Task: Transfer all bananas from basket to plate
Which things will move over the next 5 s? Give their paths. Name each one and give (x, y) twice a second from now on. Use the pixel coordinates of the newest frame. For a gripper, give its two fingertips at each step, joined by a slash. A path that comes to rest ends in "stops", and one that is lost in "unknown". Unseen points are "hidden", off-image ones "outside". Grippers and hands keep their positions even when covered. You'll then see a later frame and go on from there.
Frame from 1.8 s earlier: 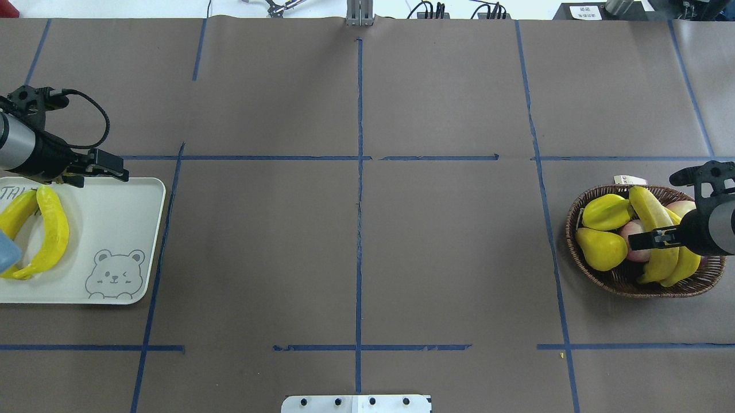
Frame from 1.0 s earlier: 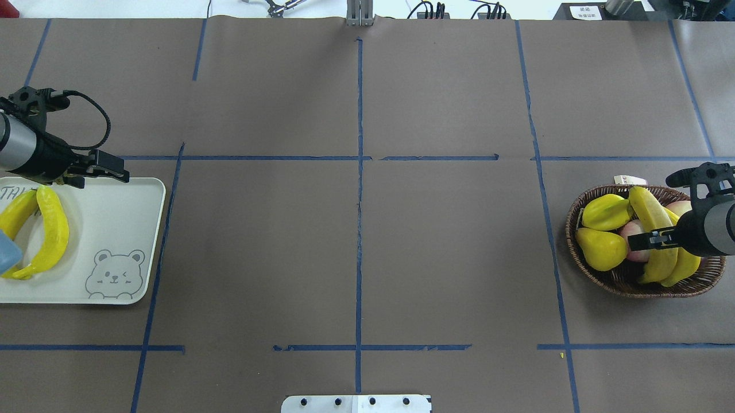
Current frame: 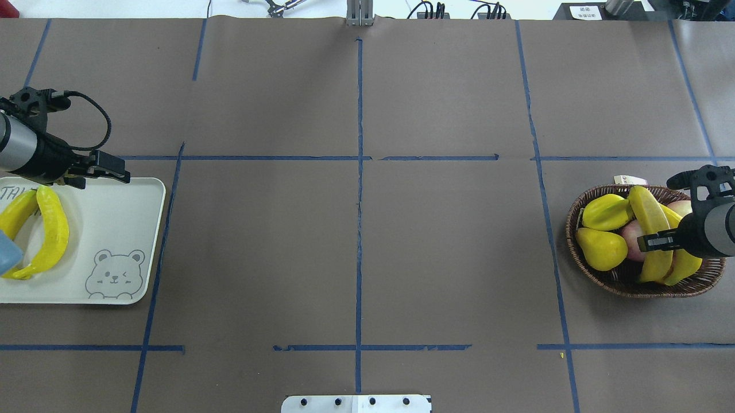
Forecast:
yellow banana: (656, 233) (654, 233) (669, 224) (640, 197) (580, 180) (508, 175) (433, 180) (374, 188) (362, 195) (354, 201) (353, 204)
robot's left gripper: (85, 183)/(127, 178) (88, 184)/(129, 177) (90, 185)/(131, 178) (101, 184)/(142, 177) (164, 172)/(203, 159) (241, 167)/(280, 147) (288, 163)/(326, 137) (324, 168)/(361, 136) (336, 174)/(370, 143) (340, 174)/(368, 150) (345, 172)/(366, 154)
robot's right gripper: (639, 245)/(663, 242) (640, 245)/(660, 243) (652, 236)/(671, 234) (632, 209)/(650, 209) (564, 182)/(580, 181) (471, 180)/(488, 180) (403, 183)/(420, 183) (360, 196)/(377, 197) (343, 204)/(360, 205) stops

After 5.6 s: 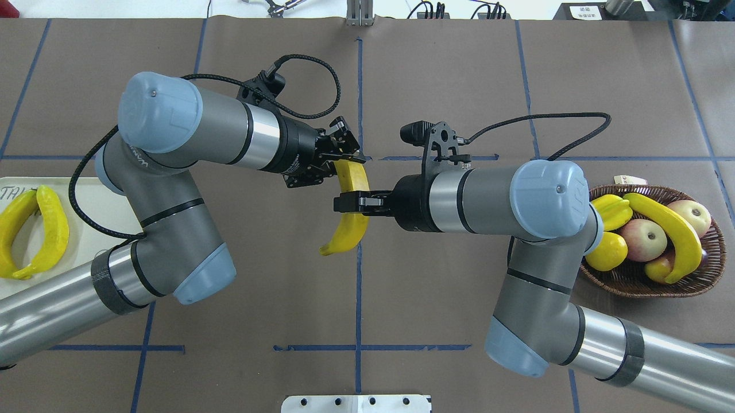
yellow banana: (353, 206) (347, 205) (316, 197) (263, 193) (203, 200) (145, 215) (96, 230) (86, 224) (79, 215) (76, 210) (76, 210)
robot's left gripper: (348, 170)/(362, 158) (345, 169)/(358, 158) (316, 167)/(328, 156) (258, 151)/(270, 139) (196, 164)/(210, 154) (127, 197)/(144, 190) (87, 201)/(103, 194) (69, 189)/(83, 180) (57, 185)/(80, 172) (42, 174)/(84, 152) (95, 170)/(141, 150)
robot's right gripper: (336, 204)/(357, 205) (328, 201)/(370, 205) (340, 198)/(383, 203) (374, 194)/(422, 202) (422, 187)/(473, 195) (462, 176)/(514, 179) (467, 175)/(520, 176) (467, 175)/(520, 177) (466, 176)/(519, 177) (479, 176)/(532, 178) (535, 189)/(589, 184)

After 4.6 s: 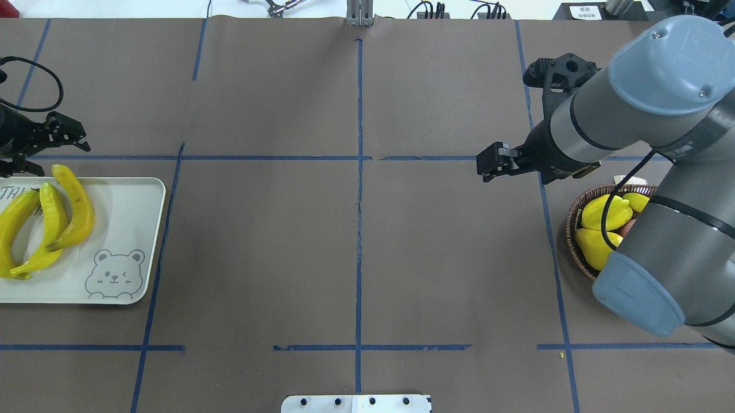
yellow banana: (675, 232) (675, 232) (675, 232) (675, 232) (675, 232) (675, 232) (673, 233) (672, 234) (675, 228) (687, 202) (638, 179)
robot's left gripper: (44, 171)/(87, 148) (111, 173)/(157, 154) (147, 189)/(193, 173) (151, 194)/(197, 178) (152, 194)/(198, 178) (152, 194)/(198, 178) (152, 194)/(198, 178) (154, 196)/(200, 179) (159, 200)/(204, 183) (167, 203)/(212, 186) (190, 193)/(234, 177)
robot's right gripper: (486, 177)/(539, 179) (553, 194)/(607, 188) (611, 221)/(660, 211) (652, 230)/(689, 221) (679, 238)/(709, 231) (671, 238)/(703, 234) (664, 246)/(692, 242) (664, 248)/(682, 245) (669, 245)/(683, 243) (686, 211)/(700, 209) (631, 164)/(643, 161)

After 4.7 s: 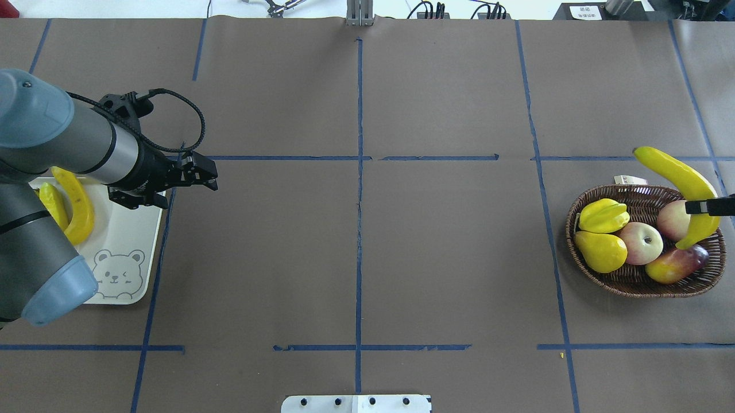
yellow banana: (689, 190) (593, 168) (497, 146) (418, 145) (375, 158) (363, 164) (362, 167) (361, 170) (361, 173) (355, 173) (346, 176)
robot's left gripper: (176, 199)/(221, 183) (209, 184)/(254, 168) (250, 168)/(292, 144) (298, 149)/(334, 110) (324, 139)/(356, 99) (334, 149)/(363, 113) (339, 151)/(364, 119) (342, 149)/(363, 122) (347, 144)/(359, 129) (343, 144)/(355, 129) (331, 148)/(343, 133)
robot's right gripper: (670, 188)/(683, 185) (582, 149)/(595, 147) (473, 144)/(489, 144) (398, 161)/(417, 161) (362, 176)/(382, 177) (354, 179)/(374, 180) (353, 181)/(373, 181) (351, 183)/(371, 184) (351, 184)/(370, 185) (341, 182)/(383, 187) (344, 185)/(388, 191)

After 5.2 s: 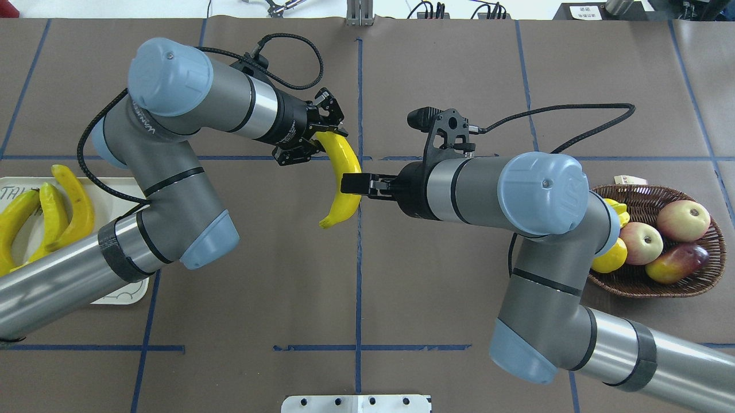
yellow banana: (343, 177) (278, 163) (195, 191) (152, 208) (129, 216) (112, 217) (101, 210) (98, 203) stops
robot's left gripper: (324, 150)/(336, 136) (272, 139)/(284, 126) (196, 149)/(214, 139) (123, 188)/(142, 180) (109, 194)/(127, 184) (106, 192)/(121, 183) (86, 177)/(102, 168) (66, 169)/(104, 149) (40, 149)/(81, 134) outside/(5, 128) outside
robot's right gripper: (351, 186)/(397, 192) (391, 188)/(440, 195) (458, 173)/(511, 174) (558, 161)/(608, 153) (669, 160)/(716, 144) (712, 167)/outside (715, 168)/outside (715, 168)/outside (733, 171)/outside outside outside

